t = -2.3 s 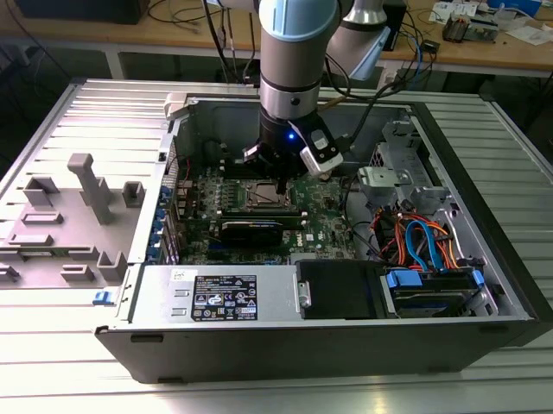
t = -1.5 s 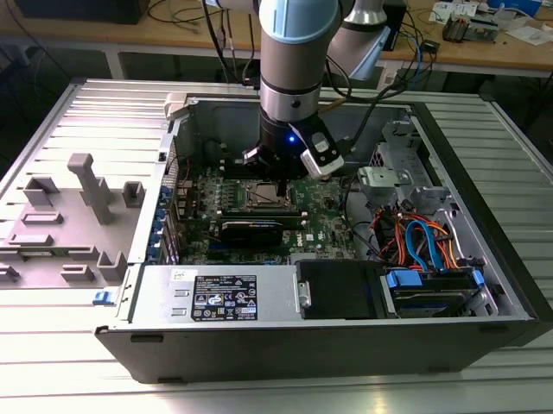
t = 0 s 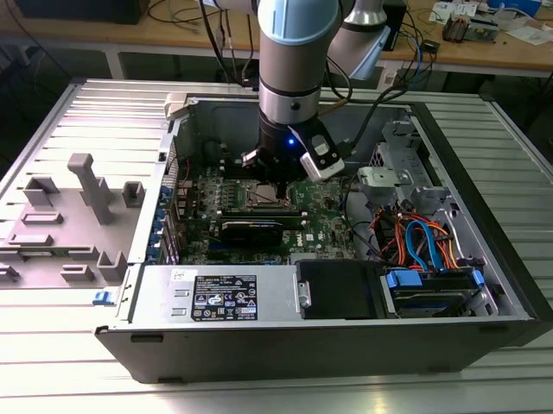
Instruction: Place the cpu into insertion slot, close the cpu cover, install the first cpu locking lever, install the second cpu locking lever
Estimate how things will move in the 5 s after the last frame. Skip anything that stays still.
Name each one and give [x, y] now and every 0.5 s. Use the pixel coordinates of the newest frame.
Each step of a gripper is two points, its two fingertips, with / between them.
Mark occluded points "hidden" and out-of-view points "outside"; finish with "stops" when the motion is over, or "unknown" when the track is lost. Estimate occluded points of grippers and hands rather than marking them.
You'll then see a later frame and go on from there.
gripper: [281, 194]/[280, 194] [279, 196]/[279, 196] [279, 196]/[279, 196] [279, 196]/[279, 196] [279, 196]/[279, 196] [279, 196]/[279, 196] [279, 196]/[279, 196] [275, 195]/[275, 195] [267, 195]/[267, 195] [263, 198]/[263, 198] [262, 199]/[262, 199]

